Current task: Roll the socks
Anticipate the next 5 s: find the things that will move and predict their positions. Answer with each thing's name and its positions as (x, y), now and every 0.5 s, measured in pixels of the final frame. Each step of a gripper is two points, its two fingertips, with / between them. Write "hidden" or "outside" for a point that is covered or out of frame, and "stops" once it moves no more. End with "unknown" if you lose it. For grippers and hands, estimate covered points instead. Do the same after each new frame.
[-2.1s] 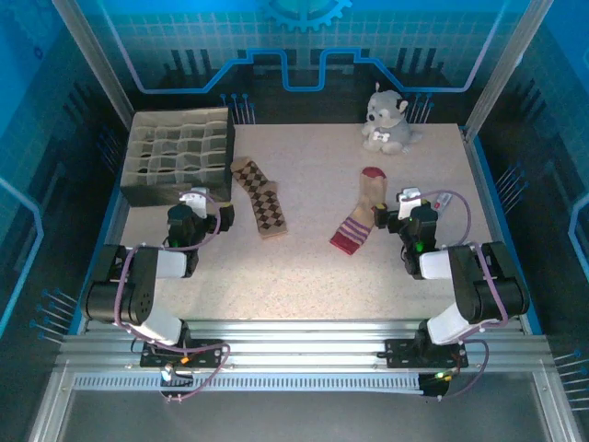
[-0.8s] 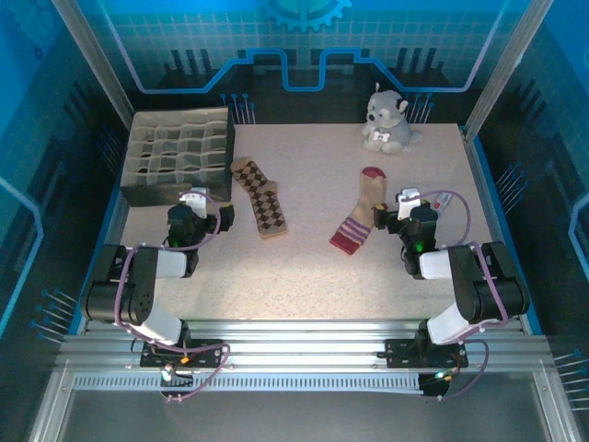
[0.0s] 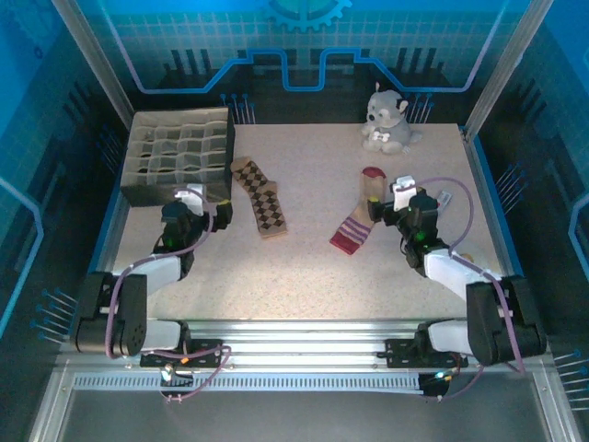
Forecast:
beige sock with red toe and purple stripes: (363, 211) (363, 211) (363, 211) (363, 211) (352, 225) (348, 232) (347, 233) stops
robot's left gripper: (195, 199)/(225, 201) (238, 209)/(264, 220) (269, 227)/(287, 243) (278, 228)/(292, 247) (303, 251)/(304, 274) (317, 254)/(317, 275) (323, 257)/(322, 276) (324, 269)/(324, 269) (324, 274)/(324, 274) (331, 266)/(331, 266) (331, 272)/(331, 272)
robot's right gripper: (375, 197)/(407, 190) (337, 233)/(355, 215) (345, 254)/(355, 238) (347, 249)/(347, 248) (336, 268)/(336, 268) (336, 272)/(336, 272) (336, 272)/(336, 272) (332, 274)/(336, 270) (334, 260)/(344, 254) (343, 268)/(355, 264) (340, 272)/(353, 269)

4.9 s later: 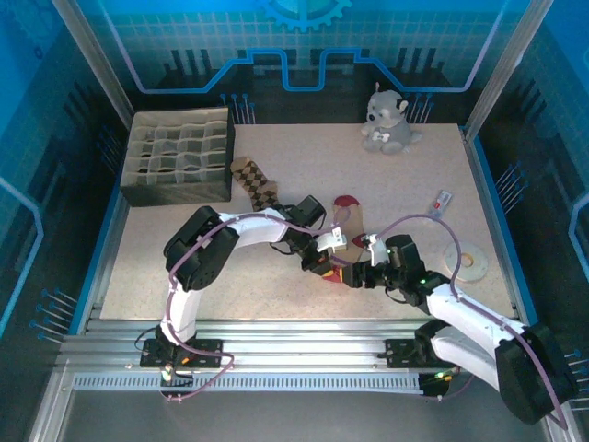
beige sock with red toe and purple stripes: (346, 238) (346, 238) (347, 238) (347, 238) (347, 237) (346, 234) (346, 234) (345, 234) (341, 236) (337, 238) (331, 240)
robot's left gripper: (331, 273)/(331, 273) (331, 269)/(331, 269) (330, 267)/(330, 267) (326, 264)/(327, 271) (329, 270)/(327, 281) (333, 267)/(330, 275) (337, 261)/(333, 273) (336, 266)/(332, 272) (329, 266)/(329, 266) (327, 266)/(327, 266) (320, 271)/(320, 271)
robot's right gripper: (341, 271)/(354, 268) (336, 273)/(348, 269) (347, 271)/(349, 271) (353, 273)/(353, 273) (351, 270)/(351, 270) (350, 268)/(350, 268) (351, 269)/(351, 269) (350, 270)/(350, 270) (351, 270)/(359, 271) (343, 271)/(354, 265) (327, 276)/(337, 265)

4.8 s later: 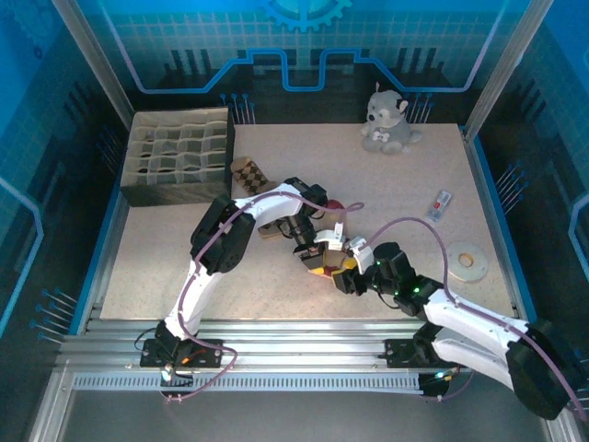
beige sock with red toe and purple stripes: (333, 239) (329, 241) (326, 243) (324, 240) (322, 236) (323, 234) (325, 233) (329, 235) (333, 237) (338, 236) (339, 235)
robot's left gripper: (321, 271)/(321, 271) (319, 271)/(319, 271) (316, 275)/(316, 275) (314, 270)/(314, 270) (306, 266)/(306, 269) (307, 254)/(307, 263) (307, 249)/(309, 262) (310, 253)/(312, 260) (320, 259)/(320, 259) (323, 258)/(324, 258) (326, 256)/(326, 256)
robot's right gripper: (334, 273)/(344, 264) (323, 281)/(332, 270) (321, 277)/(327, 269) (317, 277)/(322, 270) (314, 266)/(314, 266) (322, 262)/(322, 262) (322, 259)/(322, 259) (322, 261)/(322, 261) (329, 266)/(336, 266) (345, 262)/(354, 258) (331, 274)/(337, 261)

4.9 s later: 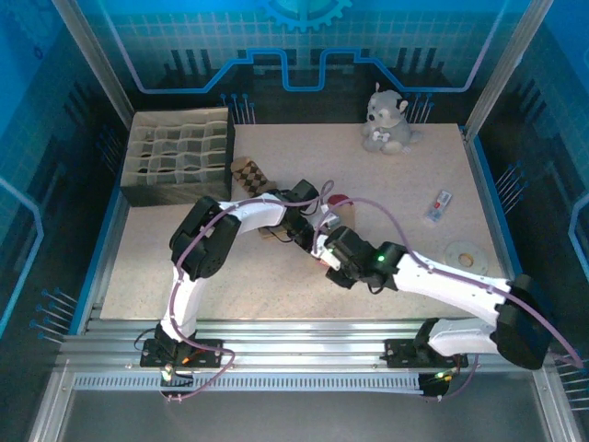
beige sock with red toe and purple stripes: (339, 235) (338, 235) (338, 235) (337, 238) (336, 241) (335, 246) (338, 251) (339, 256) stops
robot's left gripper: (326, 256)/(326, 256) (327, 256)/(327, 256) (326, 255)/(326, 255) (316, 254)/(319, 255) (305, 256)/(309, 259) (299, 258)/(302, 271) (324, 257)/(322, 274) (327, 269)/(322, 284) (325, 281)/(325, 282) stops
robot's right gripper: (334, 271)/(341, 260) (332, 274)/(336, 258) (335, 264)/(336, 259) (331, 268)/(331, 268) (331, 267)/(331, 267) (330, 272)/(330, 272) (332, 276)/(332, 276) (334, 277)/(334, 277) (335, 269)/(342, 264) (348, 256)/(359, 249) (353, 269)/(365, 260)

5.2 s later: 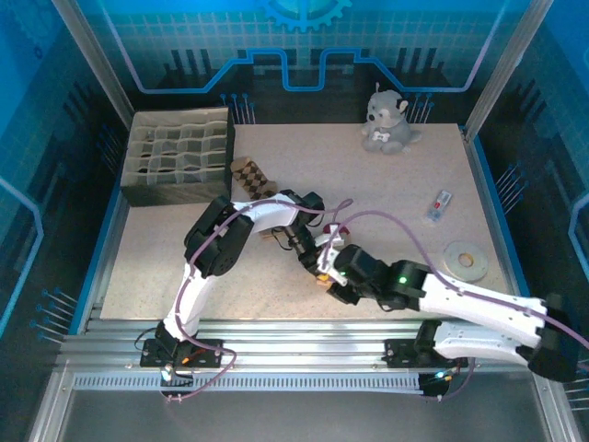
beige sock with red toe and purple stripes: (336, 258) (333, 260) (328, 260) (326, 260) (329, 261) (333, 264) (335, 266) (337, 267) (341, 269) (346, 270) (346, 269)
robot's left gripper: (324, 277)/(324, 278) (323, 279)/(323, 279) (322, 279)/(322, 279) (313, 274)/(315, 276) (305, 246)/(307, 253) (310, 261)/(311, 276) (324, 265)/(324, 280) (326, 277)/(326, 277) (331, 279)/(331, 279) (337, 276)/(337, 276) (337, 274)/(337, 274)
robot's right gripper: (334, 284)/(343, 269) (334, 293)/(341, 267) (334, 294)/(336, 273) (330, 279)/(331, 278) (335, 283)/(336, 282) (336, 282)/(336, 282) (335, 283)/(336, 282) (337, 281)/(338, 280) (341, 272)/(348, 265) (366, 249)/(380, 238) (351, 278)/(360, 257)

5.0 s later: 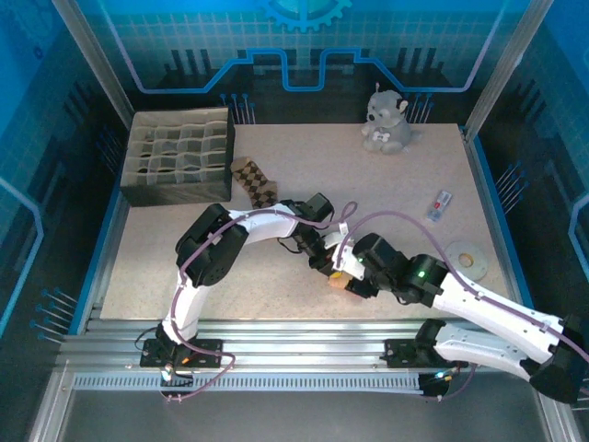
beige sock with red toe and purple stripes: (346, 269) (344, 269) (339, 270) (334, 271) (329, 271) (324, 271) (319, 272) (318, 272) (318, 272) (322, 271) (325, 270)
robot's left gripper: (337, 274)/(337, 274) (335, 275)/(335, 275) (331, 275)/(331, 275) (322, 274)/(322, 274) (314, 264)/(316, 266) (304, 251)/(307, 254) (295, 249)/(298, 257) (312, 261)/(311, 279) (314, 265)/(312, 275) (327, 265)/(327, 265) (322, 268)/(322, 269)
robot's right gripper: (351, 279)/(360, 257) (348, 291)/(351, 266) (346, 293)/(348, 269) (345, 284)/(345, 282) (337, 284)/(337, 282) (331, 289)/(331, 288) (328, 284)/(329, 283) (329, 282)/(330, 281) (329, 282)/(330, 281) (341, 263)/(350, 256) (356, 254)/(369, 242)

